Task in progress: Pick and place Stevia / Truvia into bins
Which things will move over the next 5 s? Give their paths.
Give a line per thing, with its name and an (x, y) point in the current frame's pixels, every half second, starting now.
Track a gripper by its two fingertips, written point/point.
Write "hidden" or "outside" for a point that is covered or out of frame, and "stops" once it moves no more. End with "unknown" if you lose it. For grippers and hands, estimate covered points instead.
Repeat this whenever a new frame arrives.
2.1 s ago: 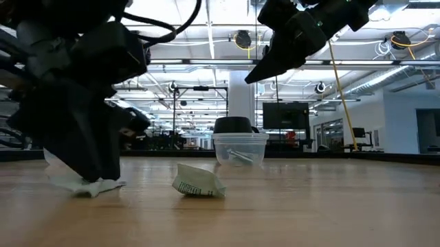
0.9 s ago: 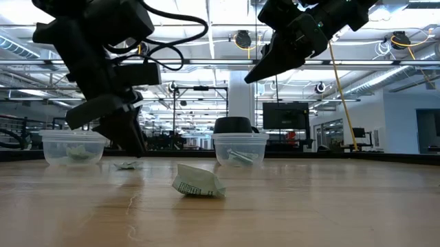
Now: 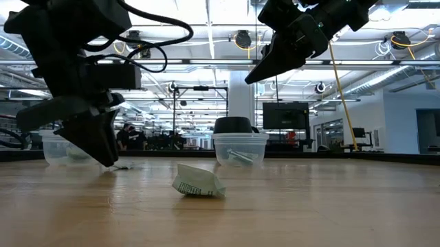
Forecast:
green sweetener packet: (120, 165) (121, 165) (122, 165) (122, 165) (122, 165) (118, 164) (119, 118) (92, 107) (60, 140) (61, 143) (67, 149)
robot's left gripper: (118, 160)/(114, 164) (109, 160)/(101, 166) (110, 159)/(102, 165) (121, 158)/(113, 164) (120, 161)/(111, 167) (113, 177)/(112, 178) (146, 95)/(146, 95) (77, 91)/(77, 91) (58, 127)/(58, 128) (61, 126)/(60, 127) (68, 124)/(66, 126)

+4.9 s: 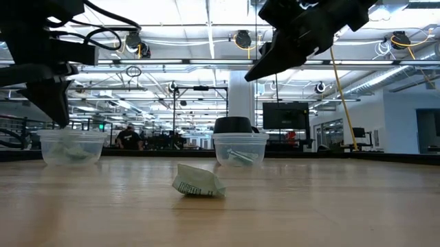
green sweetener packet: (198, 182) (198, 182) (198, 182) (198, 182) (195, 182) (191, 181) (194, 153) (199, 119) (203, 91) (192, 90) (146, 87)
robot's left gripper: (67, 124)/(65, 125) (77, 121)/(73, 127) (102, 97)/(101, 98) (136, 73)/(139, 69) (142, 70)/(143, 65) (149, 64)/(150, 59) (151, 62)/(153, 57) (152, 61)/(155, 57) (152, 60)/(155, 58) (152, 61)/(156, 58) (136, 25)/(146, 26)
robot's right gripper: (253, 76)/(250, 77) (267, 67)/(259, 70) (256, 65)/(236, 75) (243, 76)/(217, 89) (239, 153)/(216, 157) (238, 194)/(215, 193) (216, 192)/(212, 191) (202, 121)/(201, 121) (213, 90)/(213, 90) (203, 75)/(203, 75) (156, 73)/(156, 73)

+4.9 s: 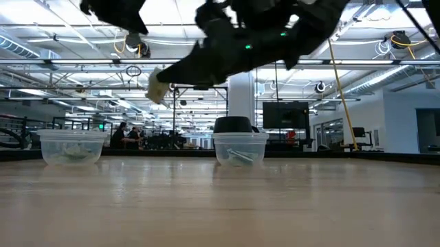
green sweetener packet: (157, 86) (98, 90) (93, 101) (88, 113) (84, 135) (82, 147) stops
robot's left gripper: (139, 33)/(149, 34) (131, 15)/(141, 13) (135, 15)/(143, 13) (134, 15)/(143, 13) (135, 15)/(144, 13) (136, 15)/(145, 13) (144, 16)/(151, 10) stops
robot's right gripper: (169, 79)/(169, 79) (113, 87)/(113, 87) (104, 110)/(104, 110) (98, 108)/(98, 108) (100, 111)/(104, 112) (143, 83)/(144, 86) (312, 40)/(308, 47) outside outside outside (400, 168)/(400, 168)

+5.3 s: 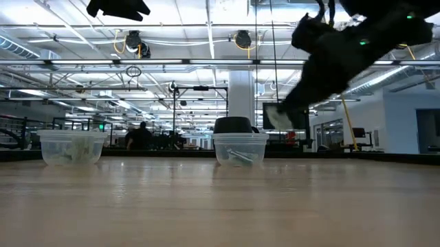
white sweetener packet: (279, 118) (248, 127) (244, 149) (245, 154) stops
robot's left gripper: (143, 19)/(150, 12) (143, 19)/(150, 13) (143, 19)/(150, 13) (143, 18)/(150, 13) (112, 34)/(118, 33) (71, 51)/(77, 47) (94, 29)/(95, 19) (114, 45)/(112, 35) (106, 41)/(104, 31) (107, 34)/(99, 21) (109, 61)/(101, 51)
robot's right gripper: (286, 110)/(286, 110) (247, 109)/(247, 109) (252, 123)/(252, 123) (240, 97)/(242, 98) (296, 20)/(294, 23) (331, 12)/(329, 17) (335, 32)/(332, 37) (339, 33)/(335, 39) (347, 39)/(343, 45) (343, 48)/(339, 53) (344, 65)/(340, 69)

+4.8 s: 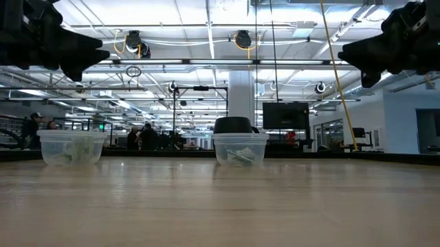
robot's left gripper: (109, 52)/(101, 41) (109, 61)/(101, 51) stops
robot's right gripper: (343, 55)/(339, 59) (344, 68)/(340, 72) stops

